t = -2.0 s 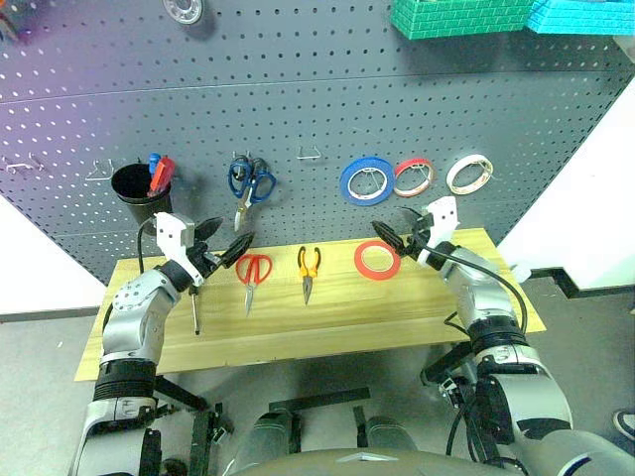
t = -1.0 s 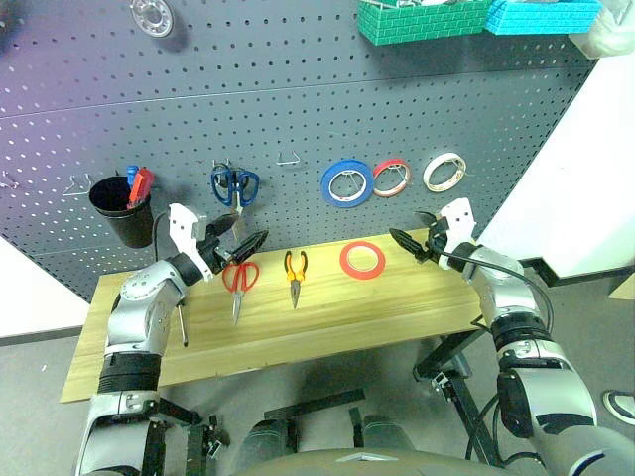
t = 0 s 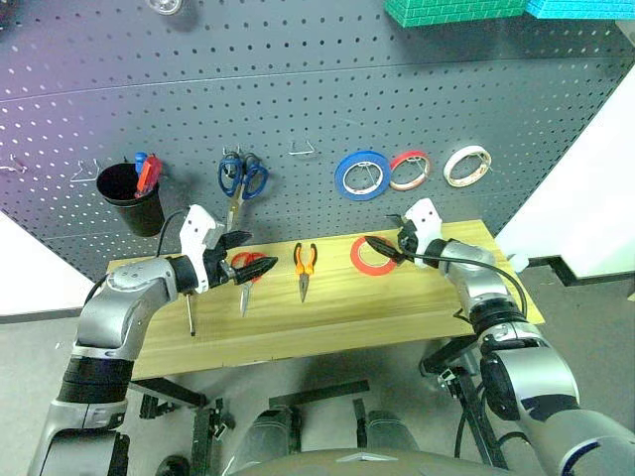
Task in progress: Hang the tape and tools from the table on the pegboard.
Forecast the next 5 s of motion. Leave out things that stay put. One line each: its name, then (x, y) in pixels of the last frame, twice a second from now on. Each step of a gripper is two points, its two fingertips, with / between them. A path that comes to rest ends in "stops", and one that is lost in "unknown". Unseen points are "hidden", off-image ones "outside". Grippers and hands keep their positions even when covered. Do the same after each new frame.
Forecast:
large red tape roll: (374, 255) (373, 252) (376, 237) (376, 232) (379, 229) (383, 228) (386, 224) stops
orange-handled pliers: (305, 269) (304, 267) (304, 254) (303, 248) (304, 246) (307, 243) stops
left gripper: (252, 234)/(278, 259) (264, 236)/(292, 262) (263, 238)/(292, 264) (255, 232)/(286, 257) (249, 228)/(281, 252) (244, 224)/(277, 248) (241, 220)/(276, 243) (241, 219)/(276, 242) (242, 217)/(277, 240) (243, 214)/(278, 237) (250, 212)/(285, 236)
right gripper: (364, 237)/(386, 215) (355, 248)/(375, 225) (353, 251)/(370, 227) (359, 262)/(375, 237) (361, 261)/(376, 236) (360, 260)/(376, 235) (361, 252)/(378, 230) (366, 254)/(381, 233) (369, 251)/(381, 233) (372, 247)/(381, 234) (376, 242)/(383, 232)

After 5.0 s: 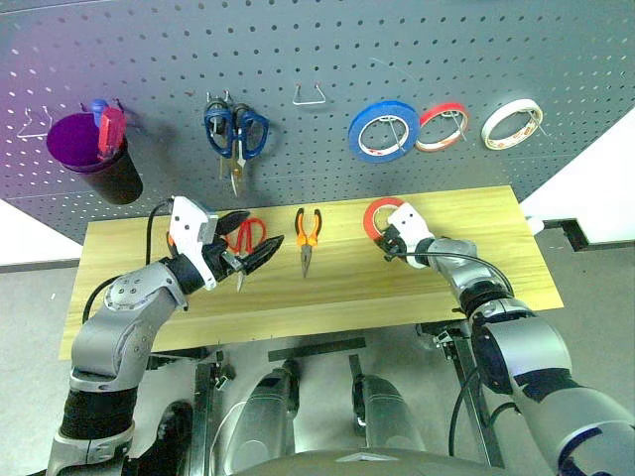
large red tape roll: (388, 220) (399, 216) (416, 214) (437, 211) (451, 201) (460, 180) (463, 160) (444, 155) (430, 150) (420, 146) (416, 147)
orange-handled pliers: (308, 239) (308, 239) (308, 239) (305, 241) (301, 244) stops
left gripper: (250, 212)/(285, 236) (266, 216)/(296, 247) (279, 204)/(306, 236) (292, 202)/(315, 234) (301, 200)/(323, 232) (306, 195)/(328, 229) (307, 195)/(329, 229) (305, 195)/(329, 227) (302, 194)/(327, 227) (299, 194)/(325, 227) (294, 198)/(320, 229)
right gripper: (376, 242)/(383, 232) (385, 237)/(394, 228) (400, 234)/(409, 226) (418, 228)/(429, 222) (429, 219)/(441, 213) (435, 200)/(449, 194) (437, 181)/(452, 175) (420, 177)/(435, 170) (407, 172)/(421, 165) (397, 167)/(412, 159) (390, 180)/(410, 166)

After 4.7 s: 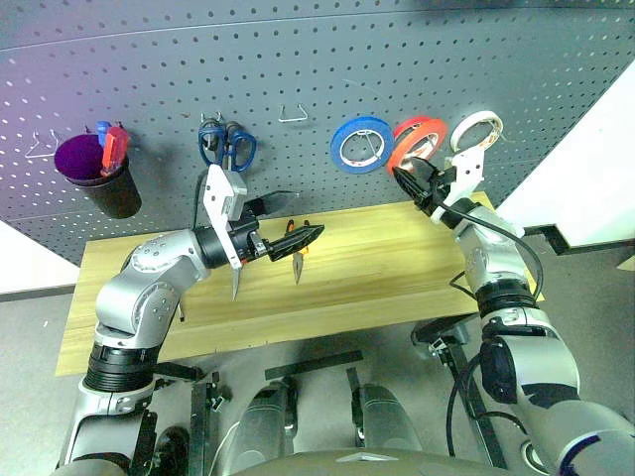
large red tape roll: (417, 148) (416, 147) (416, 146) (423, 147) (431, 148) (439, 149) (444, 145) (449, 145) stops
orange-handled pliers: (298, 248) (298, 248) (298, 248) (300, 247) (304, 247) (308, 246) stops
left gripper: (299, 194)/(324, 227) (291, 200)/(317, 231) (284, 205)/(310, 234) (266, 211)/(294, 239) (242, 221)/(273, 248) (217, 232)/(252, 258) (211, 236)/(248, 261) (212, 236)/(249, 261) (211, 233)/(249, 259) (200, 231)/(240, 257) (190, 229)/(231, 254)
right gripper: (393, 168)/(411, 158) (388, 188)/(409, 172) (382, 209)/(407, 186) (362, 223)/(387, 199) (337, 232)/(361, 210) (311, 242)/(335, 221) (300, 240)/(325, 222) (300, 236)/(323, 224) (301, 232)/(326, 227) (294, 232)/(321, 229) (293, 233)/(320, 230)

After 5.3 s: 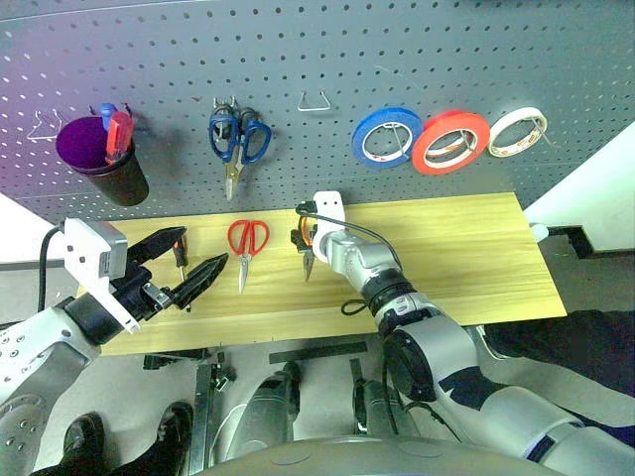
large red tape roll: (451, 144) (452, 144) (462, 142) stops
right gripper: (293, 233)/(319, 230) (296, 240)/(320, 237) (296, 239)/(321, 236) (296, 235)/(320, 232) (298, 236)/(319, 232) (298, 234)/(315, 230) (298, 231)/(315, 227) (290, 230)/(316, 224) (287, 211)/(316, 205) (296, 226)/(323, 219) (295, 232)/(323, 225)

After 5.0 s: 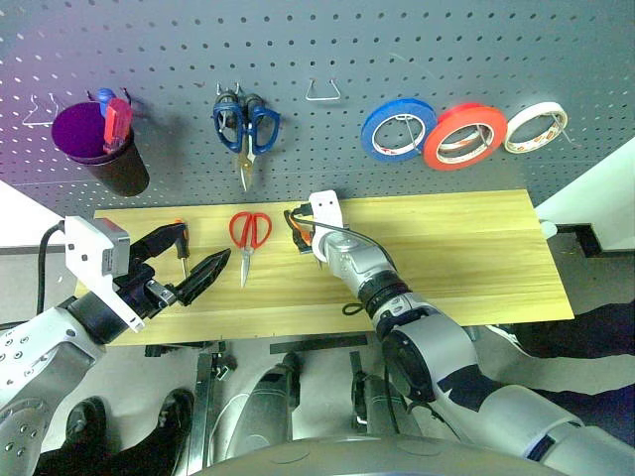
large red tape roll: (465, 138) (465, 138) (465, 138) (466, 137) (470, 132) (475, 124) (478, 123) (479, 122) (486, 124) stops
orange-handled pliers: (310, 234) (311, 233) (309, 233) (307, 231) (306, 228) (306, 224) (305, 223) (306, 220) (306, 222) (303, 221) (301, 220)
left gripper: (188, 224)/(231, 249) (188, 224)/(231, 249) (188, 224)/(231, 249) (187, 223)/(231, 248) (187, 225)/(232, 249) (189, 228)/(234, 252) (192, 229)/(237, 253) (176, 221)/(224, 245) (160, 219)/(211, 244) stops
right gripper: (295, 232)/(323, 225) (295, 238)/(322, 229) (293, 235)/(320, 226) (291, 234)/(318, 224) (290, 234)/(317, 222) (288, 232)/(315, 218) (285, 231)/(313, 216) (283, 224)/(311, 208) (284, 227)/(311, 212) (291, 229)/(309, 218) (293, 229)/(307, 219)

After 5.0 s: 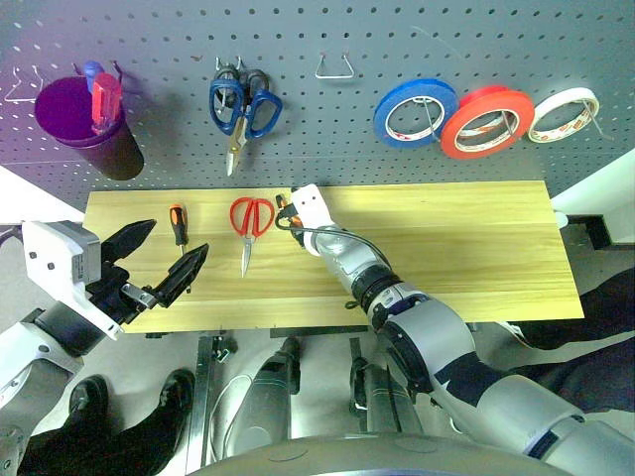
large red tape roll: (487, 124) (487, 124) (492, 126) (498, 128) (494, 127) (474, 119) (462, 116) (461, 118) (459, 119) stops
orange-handled pliers: (301, 220) (312, 216) (329, 219) (350, 223) (361, 230) (368, 227) (357, 218) (359, 194) (359, 159) (361, 123) (369, 97)
left gripper: (156, 220)/(208, 244) (163, 213)/(215, 237) (168, 209)/(219, 233) (174, 205)/(223, 230) (187, 192)/(233, 214) (215, 190)/(254, 212) (215, 207)/(251, 229) (213, 212)/(249, 235) (213, 208)/(248, 232) (211, 202)/(247, 225) (211, 198)/(246, 221)
right gripper: (293, 229)/(307, 219) (304, 225)/(317, 215) (320, 229)/(334, 219) (339, 234)/(354, 223) (347, 238)/(364, 228) (352, 232)/(371, 224) (342, 222)/(366, 213) (343, 197)/(368, 189) (343, 164)/(370, 154) (345, 129)/(374, 120) (351, 99)/(382, 94)

